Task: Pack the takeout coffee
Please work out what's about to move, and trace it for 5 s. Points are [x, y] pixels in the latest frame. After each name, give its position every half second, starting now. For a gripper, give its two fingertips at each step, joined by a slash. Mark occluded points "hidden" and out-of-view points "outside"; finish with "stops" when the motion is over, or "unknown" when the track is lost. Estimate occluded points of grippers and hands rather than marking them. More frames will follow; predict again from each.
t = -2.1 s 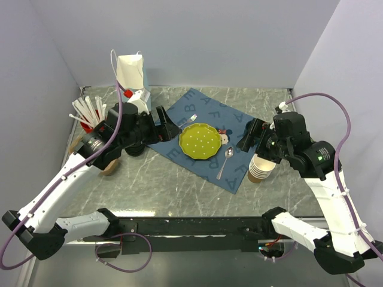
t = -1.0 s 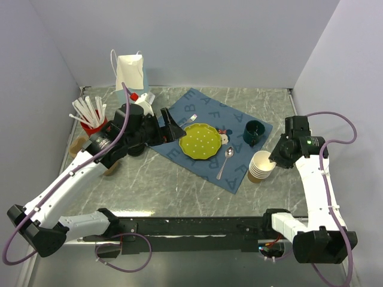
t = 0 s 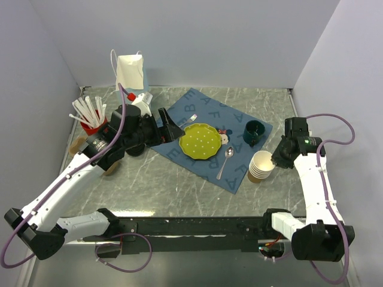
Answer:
robot's left gripper: [166, 137]/[183, 133] [165, 139]/[182, 134] [164, 139]/[181, 134] [164, 139]/[181, 135] [163, 140]/[180, 135] [162, 141]/[179, 137] [168, 144]/[185, 142] [178, 145]/[195, 143] [182, 146]/[198, 145] [208, 149]/[216, 148] [245, 161]/[245, 161]
robot's right gripper: [275, 163]/[277, 164] [275, 163]/[276, 164] [276, 164]/[276, 164] [276, 164]/[276, 164] [276, 167]/[276, 167] [276, 170]/[276, 170] [275, 170]/[275, 170] [275, 170]/[275, 170] [273, 171]/[273, 171] stops

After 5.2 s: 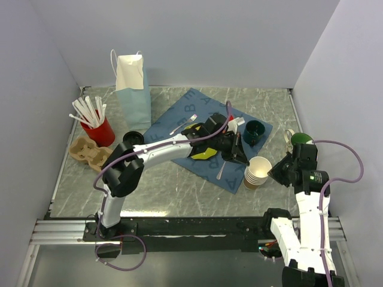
brown paper cup: [258, 169] [258, 170] [257, 170] [257, 170] [257, 170] [257, 170] [258, 169] [263, 166] [269, 162] [256, 163] [227, 166]
robot's left gripper: [248, 164]/[248, 164] [245, 167]/[245, 167] [244, 168]/[244, 168] [247, 167]/[247, 167] [247, 168]/[247, 168] [245, 169]/[245, 169] [247, 168]/[247, 168] [244, 172]/[244, 172] [245, 171]/[245, 171] [246, 173]/[246, 173] [206, 137]/[222, 133]
robot's right gripper: [270, 173]/[270, 173] [269, 174]/[269, 174] [269, 174]/[269, 174] [269, 174]/[269, 174] [269, 174]/[269, 174] [268, 174]/[268, 174] [268, 174]/[268, 174] [268, 173]/[268, 173] [277, 168]/[277, 168] [287, 164]/[287, 164] [269, 150]/[269, 150]

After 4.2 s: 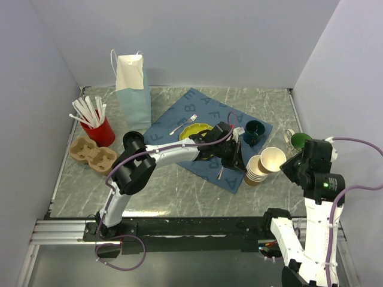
brown paper cup: [271, 161] [242, 164] [213, 167] [189, 172] [188, 182] [188, 186] stops
robot's left gripper: [246, 172]/[246, 172] [240, 168]/[241, 168] [173, 127]/[191, 121] [140, 149]/[160, 141] [136, 158]/[156, 150] [132, 160]/[153, 151] [131, 139]/[146, 133] [137, 134]/[146, 133] [137, 142]/[144, 141] [139, 144]/[143, 144] [141, 141]/[142, 141]
robot's right gripper: [283, 167]/[283, 167] [282, 158]/[282, 158] [237, 154]/[237, 154] [200, 169]/[200, 169] [198, 180]/[198, 180] [198, 180]/[204, 180] [212, 166]/[218, 166] [222, 161]/[228, 160] [220, 157]/[226, 155] [220, 155]/[226, 154] [217, 154]/[223, 153]

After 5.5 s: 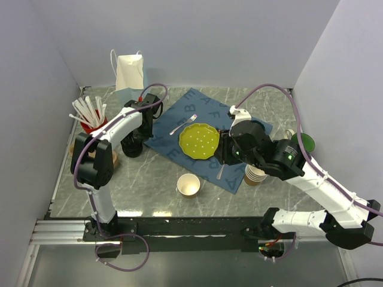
black plastic lid: [131, 142] [132, 141] [129, 135] [126, 136] [129, 127] [145, 124] [162, 118] [167, 124] stops
black plastic lid: [132, 145] [132, 144] [130, 138] [128, 142] [139, 155] [143, 162] stops
robot's left gripper: [141, 142]/[141, 142] [142, 141]/[142, 141] [141, 131]/[141, 131] [136, 135]/[136, 135] [138, 123]/[138, 123] [154, 119]/[154, 119] [170, 112]/[170, 112] [169, 121]/[169, 121] [165, 122]/[165, 122] stops
robot's right gripper: [215, 153]/[221, 152] [212, 150]/[219, 149] [187, 132]/[192, 134] [162, 137]/[166, 139] [162, 141]/[166, 142] [179, 144]/[184, 144] [190, 127]/[193, 127] [189, 122]/[191, 119] [182, 122]/[184, 112] [173, 121]/[176, 111] [170, 119]/[172, 112]

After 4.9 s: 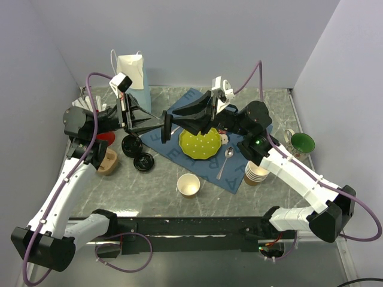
black plastic lid: [166, 127] [166, 127] [166, 126] [166, 125] [177, 125] [183, 142] [186, 163] [186, 179] [186, 181] [188, 183] [190, 184]
robot's left gripper: [164, 122]/[164, 122] [164, 122]/[164, 122] [165, 121]/[165, 121] [166, 121]/[166, 120] [168, 119]/[165, 111] [137, 124]/[150, 111] [119, 149]/[135, 135] [111, 153]/[129, 141] [109, 156]/[128, 146] [111, 156]/[130, 147] [119, 158]/[135, 152]
robot's right gripper: [171, 119]/[172, 111] [170, 120]/[171, 112] [169, 120]/[171, 114] [170, 118]/[170, 117] [182, 118]/[182, 118] [214, 153]/[214, 153] [206, 167]/[206, 167] [194, 176]/[194, 176] [195, 177]/[195, 177] [196, 177]/[196, 177] [196, 179]/[199, 178]

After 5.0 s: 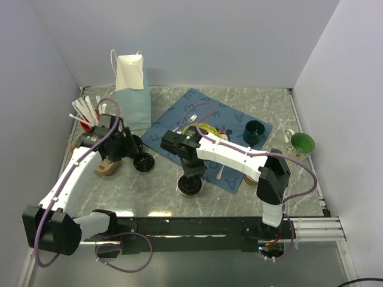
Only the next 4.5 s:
black plastic lid: [143, 162] [143, 162] [143, 162] [144, 160] [143, 154] [137, 146] [132, 145] [132, 145] hidden hidden
robot's left gripper: [121, 159]/[136, 152] [144, 160]/[156, 159] [150, 161]/[158, 161] [152, 163]/[154, 163] [152, 153]/[154, 153] [142, 146]/[144, 146] [137, 144]/[143, 145] [144, 129]/[160, 128] [163, 167]/[176, 165] [164, 172]/[176, 169]
robot's right gripper: [195, 178]/[199, 177] [197, 169]/[202, 168] [222, 171]/[228, 171] [224, 171]/[229, 171] [222, 171]/[228, 170] [223, 170]/[229, 170] [226, 171]/[232, 171] [211, 174]/[218, 173] [197, 178]/[203, 177] [197, 178]/[201, 177]

